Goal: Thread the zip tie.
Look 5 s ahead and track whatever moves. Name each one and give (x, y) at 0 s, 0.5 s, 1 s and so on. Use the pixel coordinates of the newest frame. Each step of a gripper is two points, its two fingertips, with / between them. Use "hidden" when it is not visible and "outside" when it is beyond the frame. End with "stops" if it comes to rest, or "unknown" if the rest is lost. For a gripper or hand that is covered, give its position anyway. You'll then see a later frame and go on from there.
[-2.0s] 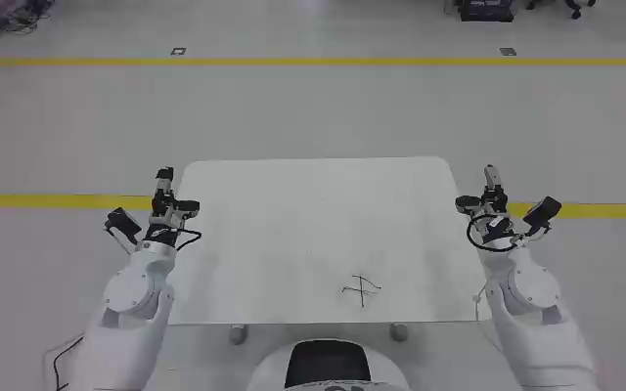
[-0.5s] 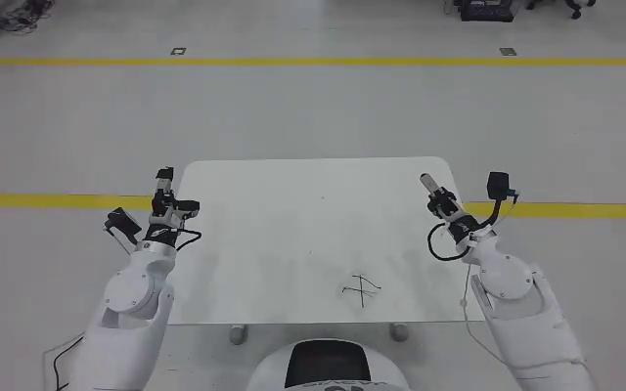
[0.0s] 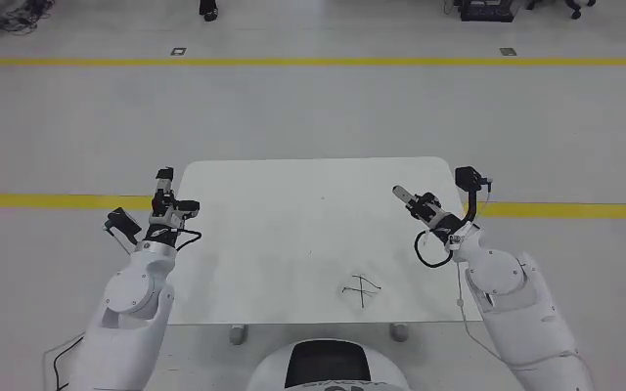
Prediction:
robot's right gripper: (393, 187)/(420, 200) (377, 202)/(413, 201) (366, 215)/(408, 204) (356, 246)/(393, 214) (356, 256)/(389, 219) (350, 278)/(375, 235) (348, 299)/(365, 250) (348, 298)/(366, 249) (348, 298)/(366, 249) (352, 296)/(365, 245) (355, 298)/(363, 246)

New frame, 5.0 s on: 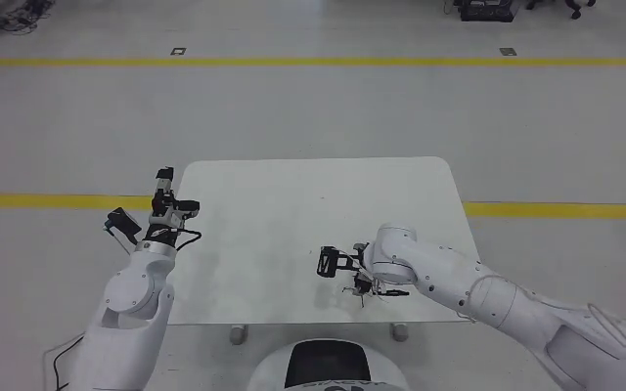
robot's right gripper: (355, 298)/(363, 246) (352, 303)/(362, 254) (350, 305)/(361, 256) (349, 309)/(359, 259) (350, 307)/(361, 258) (352, 301)/(360, 265) (354, 302)/(360, 273) (354, 298)/(358, 279) (353, 296)/(356, 283) (353, 297)/(355, 286) (354, 295)/(355, 289)

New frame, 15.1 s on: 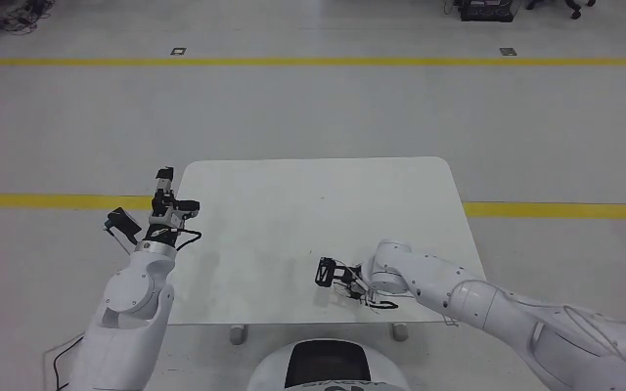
black zip tie: (351, 284) (352, 284) (354, 282) (356, 279) (353, 280) (348, 283) (346, 283) (341, 279) (341, 279) (340, 277) (333, 268)
robot's left gripper: (190, 203)/(167, 170) (190, 203)/(167, 170) (190, 203)/(167, 170) (190, 203)/(167, 170) (190, 204)/(167, 170) (190, 203)/(167, 170) (190, 204)/(167, 170) (203, 204)/(188, 173) (203, 204)/(187, 173) (203, 204)/(187, 173) (234, 211)/(240, 197)
robot's right gripper: (346, 289)/(347, 283) (346, 287)/(346, 286) (348, 283)/(349, 283) (350, 279)/(350, 279) (344, 275)/(344, 275) (344, 285)/(345, 284) (344, 285)/(345, 284) (338, 278)/(338, 278) (338, 278)/(338, 278) (338, 278)/(338, 278) (329, 267)/(329, 267)

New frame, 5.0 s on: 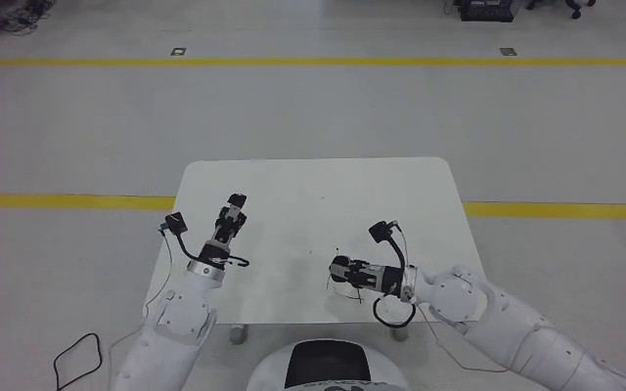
black zip tie: (333, 268) (335, 258) (340, 250) (344, 246) (347, 242) (346, 241) (344, 240) (342, 241) (341, 243) stops
robot's left gripper: (234, 211)/(240, 197) (248, 210)/(270, 208) (261, 213)/(301, 231) (273, 219)/(315, 250) (296, 229)/(336, 269) (306, 233)/(344, 278) (311, 235)/(345, 277) (332, 253)/(333, 253) stops
robot's right gripper: (329, 267)/(329, 267) (332, 257)/(332, 257) (336, 248)/(337, 249) (342, 243)/(342, 243) (344, 239)/(344, 240) (342, 239)/(342, 239) (341, 235)/(341, 235) (338, 237)/(338, 237) (336, 239)/(336, 239) stops

